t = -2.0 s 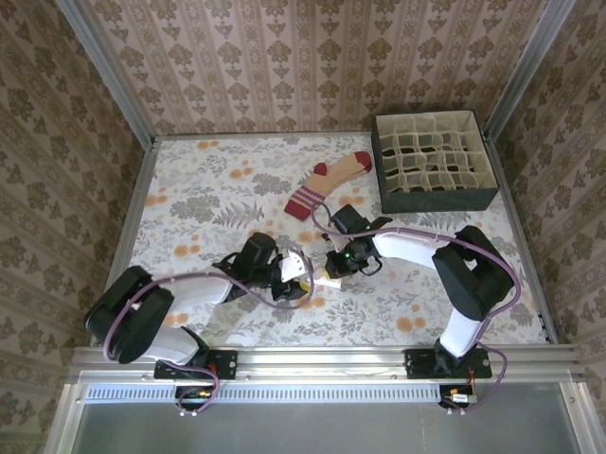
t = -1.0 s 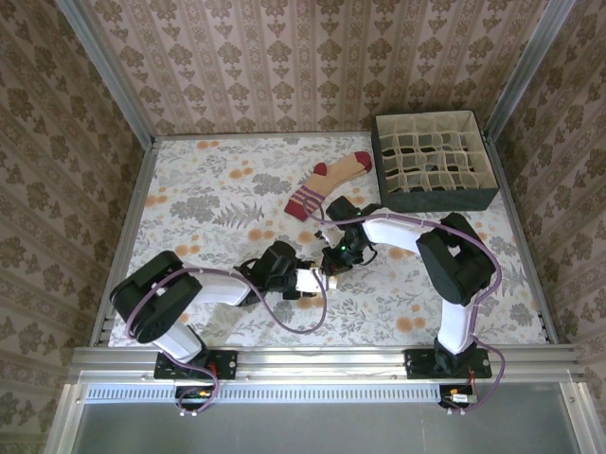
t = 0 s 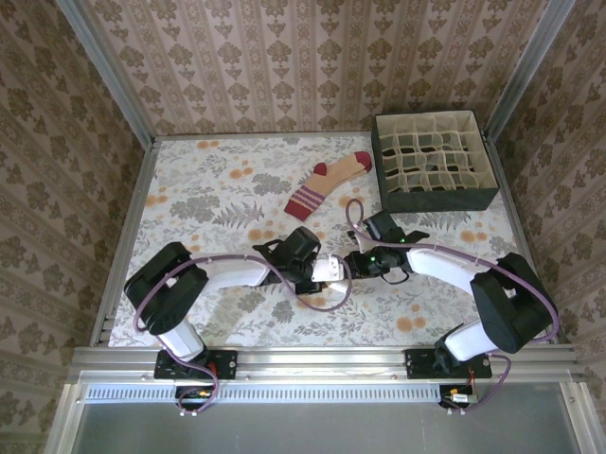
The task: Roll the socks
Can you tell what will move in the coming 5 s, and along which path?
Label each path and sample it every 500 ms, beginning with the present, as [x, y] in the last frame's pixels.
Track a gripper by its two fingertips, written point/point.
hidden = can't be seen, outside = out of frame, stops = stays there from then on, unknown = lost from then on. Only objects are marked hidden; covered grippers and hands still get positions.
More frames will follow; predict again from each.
robot's left gripper: [327, 282]/[327, 282] [329, 285]/[329, 285] [330, 285]/[330, 286] [333, 286]/[333, 287] [332, 287]/[333, 287] [313, 280]/[316, 295] [313, 272]/[316, 289] [319, 287]/[319, 288] [320, 289]/[320, 289] [317, 293]/[317, 293] [320, 285]/[320, 285]
robot's right gripper: [342, 273]/[350, 272] [339, 279]/[349, 278] [347, 272]/[360, 271] [344, 280]/[356, 280] [341, 284]/[343, 284] [331, 284]/[332, 283] [328, 285]/[328, 285] [329, 286]/[336, 284] [344, 282]/[348, 282] [333, 272]/[334, 272] [332, 267]/[339, 265]

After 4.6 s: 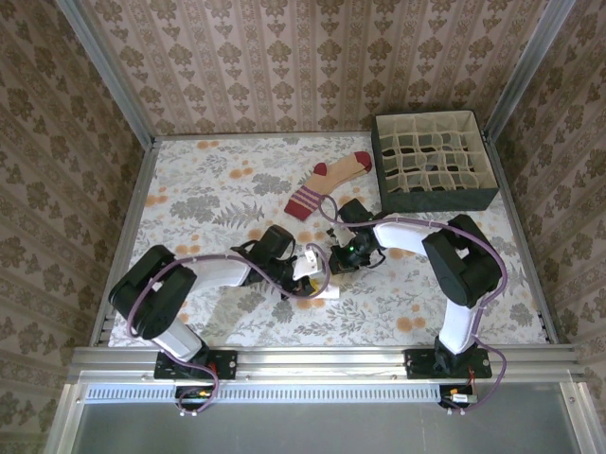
robot's left gripper: [317, 290]/[317, 290] [321, 284]/[321, 285] [321, 283]/[321, 283] [321, 282]/[321, 283] [310, 277]/[312, 284] [307, 270]/[309, 287] [321, 273]/[319, 290] [320, 278]/[319, 290] [323, 283]/[323, 285] stops
robot's right gripper: [333, 272]/[334, 272] [331, 263]/[341, 261] [333, 286]/[345, 283] [336, 286]/[342, 285] [336, 284]/[336, 284] [336, 284]/[336, 284] [336, 284]/[336, 284] [335, 284]/[336, 284] [337, 282]/[346, 283] [343, 277]/[352, 277] [341, 278]/[351, 278]

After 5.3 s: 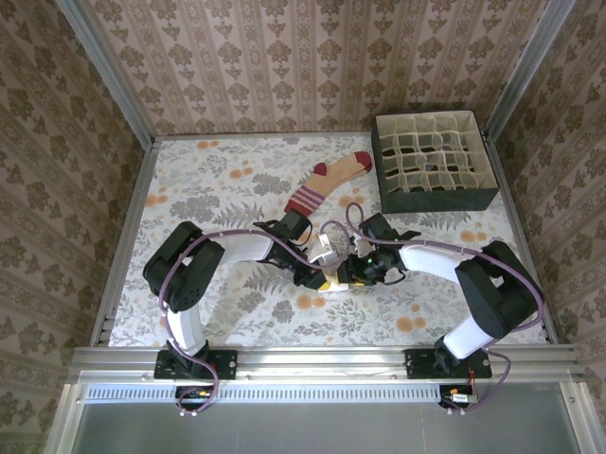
robot's left gripper: [326, 285]/[326, 286] [317, 283]/[319, 290] [315, 272]/[315, 290] [319, 281]/[317, 299] [321, 282]/[321, 282] [327, 287]/[327, 287] [326, 287]/[326, 287] [327, 287]/[327, 287] [329, 287]/[329, 287] [327, 284]/[328, 289] [315, 276]/[316, 291]
robot's right gripper: [339, 281]/[348, 282] [334, 281]/[335, 281] [334, 281]/[335, 281] [335, 281]/[335, 281] [337, 281]/[337, 281] [338, 267]/[349, 268] [338, 279]/[349, 280] [340, 286]/[351, 287] [340, 284]/[350, 285] [342, 287]/[342, 287] [338, 287]/[339, 287]

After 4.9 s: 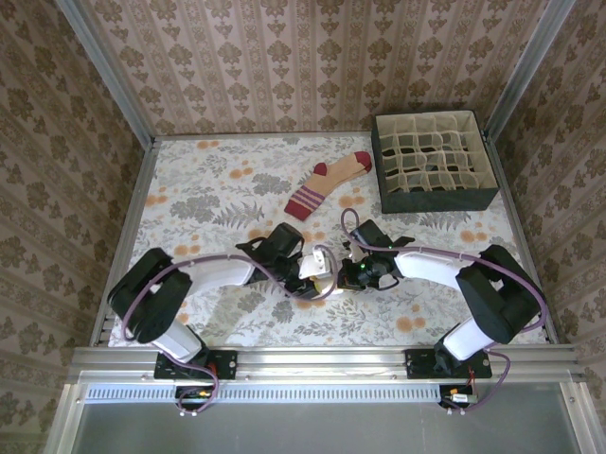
white sock: [328, 281] [325, 281] [327, 280] [330, 278] [333, 276] [333, 276] [331, 276] hidden hidden hidden [329, 245]
robot's left gripper: [318, 278]/[319, 291] [316, 273]/[316, 291] [317, 282]/[317, 290] [318, 282]/[318, 282] [322, 279]/[322, 280] [321, 280]/[321, 280] [322, 282]/[322, 282] [322, 284]/[322, 284] [319, 281]/[320, 282] [293, 239]/[304, 263] [291, 225]/[300, 255]
robot's right gripper: [339, 287]/[339, 287] [336, 286]/[336, 286] [336, 286]/[336, 286] [344, 279]/[355, 279] [358, 261]/[369, 255] [344, 292]/[352, 276] [338, 294]/[340, 274] [333, 289]/[333, 270] [331, 280]/[331, 277] [325, 264]/[326, 260] [328, 251]/[329, 247]

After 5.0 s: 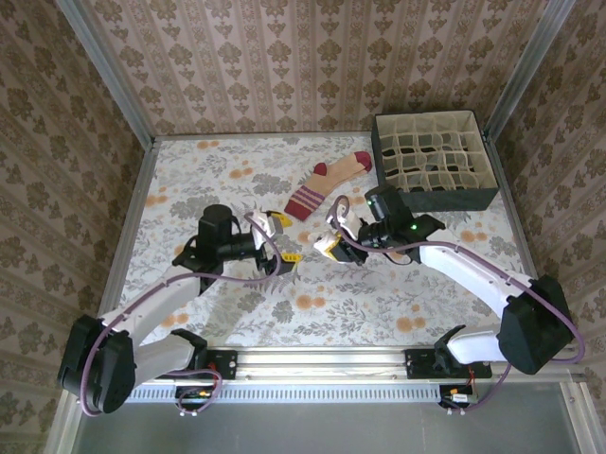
white sock: [329, 245] [323, 250] [320, 253] [318, 233] [323, 214] [336, 199] [337, 196] [361, 200] [393, 204] [404, 208] [403, 209]
tan and red striped sock: [328, 183] [328, 183] [328, 183] [328, 183] [328, 183] [328, 183] [319, 186] stops
dark green divided organizer box: [435, 162] [435, 162] [435, 162] [435, 162] [435, 162] [434, 163] [425, 180] [422, 184] stops
robot's left gripper: [291, 225]/[300, 255] [313, 237]/[314, 264] [316, 257]/[316, 258] [311, 242]/[311, 243] [314, 216]/[314, 217] [334, 198]/[334, 198] [329, 198]/[329, 199] [361, 184]/[361, 185] [400, 196]/[400, 197] [394, 210]/[394, 211] [394, 211]/[395, 216]
robot's right gripper: [328, 251]/[329, 247] [321, 255]/[321, 252] [319, 259]/[320, 256] [330, 238]/[337, 226] [380, 187]/[400, 184] [376, 191]/[393, 190] [355, 210]/[372, 210] [404, 194]/[421, 198] [420, 213]/[429, 215] stops

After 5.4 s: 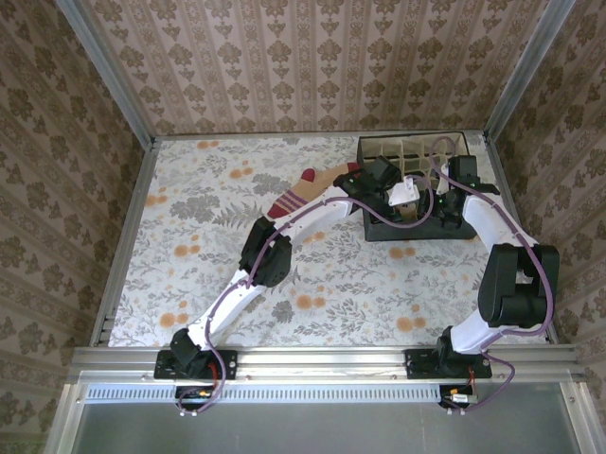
tan and red striped sock: [313, 188] [313, 188] [313, 188] [313, 189] [314, 192] [318, 205] [326, 228] [329, 238] [329, 239] [330, 238] [332, 235]
robot's left gripper: [392, 197]/[397, 217] [402, 178]/[408, 202] [363, 168]/[373, 191] [259, 199]/[276, 208] [228, 227]/[247, 233] [230, 233]/[248, 239] [247, 238]/[263, 247] [247, 239]/[263, 247] [250, 240]/[265, 248] [261, 238]/[274, 254] [296, 266]/[299, 286]
robot's right gripper: [421, 210]/[427, 211] [422, 212]/[428, 214] [415, 191]/[423, 193] [316, 195]/[324, 192] [276, 200]/[286, 195] [284, 222]/[293, 217] [303, 273]/[313, 265] [310, 283]/[321, 266] [321, 292]/[327, 275] [325, 284]/[326, 280] [329, 278]/[331, 276]

